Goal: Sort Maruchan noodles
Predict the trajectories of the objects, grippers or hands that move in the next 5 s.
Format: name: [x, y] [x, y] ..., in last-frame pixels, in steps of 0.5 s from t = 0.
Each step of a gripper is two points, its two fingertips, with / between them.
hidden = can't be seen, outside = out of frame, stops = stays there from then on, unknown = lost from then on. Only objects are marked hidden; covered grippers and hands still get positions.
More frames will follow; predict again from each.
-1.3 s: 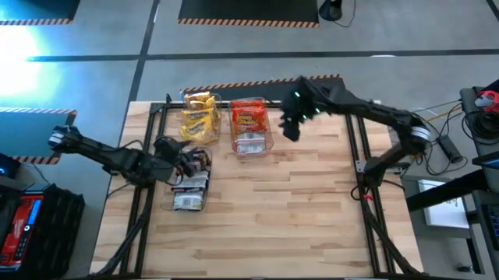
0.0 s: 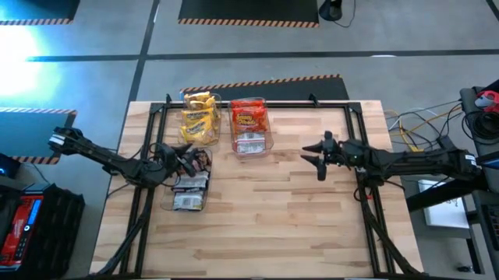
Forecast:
robot's left gripper: [193, 145]/[198, 148] [192, 143]/[197, 148] [193, 141]/[199, 146] [187, 136]/[191, 139] [180, 132]/[183, 134] stops
robot's right gripper: [302, 153]/[303, 147] [304, 154]/[305, 148] [304, 155]/[305, 148] [305, 153]/[307, 147] [316, 146]/[317, 139] [330, 141]/[330, 134] stops

